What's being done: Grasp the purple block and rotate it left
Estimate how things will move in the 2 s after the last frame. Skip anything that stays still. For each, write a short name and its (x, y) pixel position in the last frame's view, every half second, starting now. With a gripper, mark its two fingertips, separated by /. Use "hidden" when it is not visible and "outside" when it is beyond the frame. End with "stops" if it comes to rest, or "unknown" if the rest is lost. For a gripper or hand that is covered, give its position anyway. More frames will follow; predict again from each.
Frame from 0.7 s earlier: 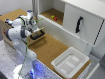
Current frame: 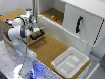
gripper: (33, 28)/(32, 27) (34, 27)/(32, 27) (34, 28)/(32, 28) (34, 29)/(32, 29) (34, 26)/(31, 27)

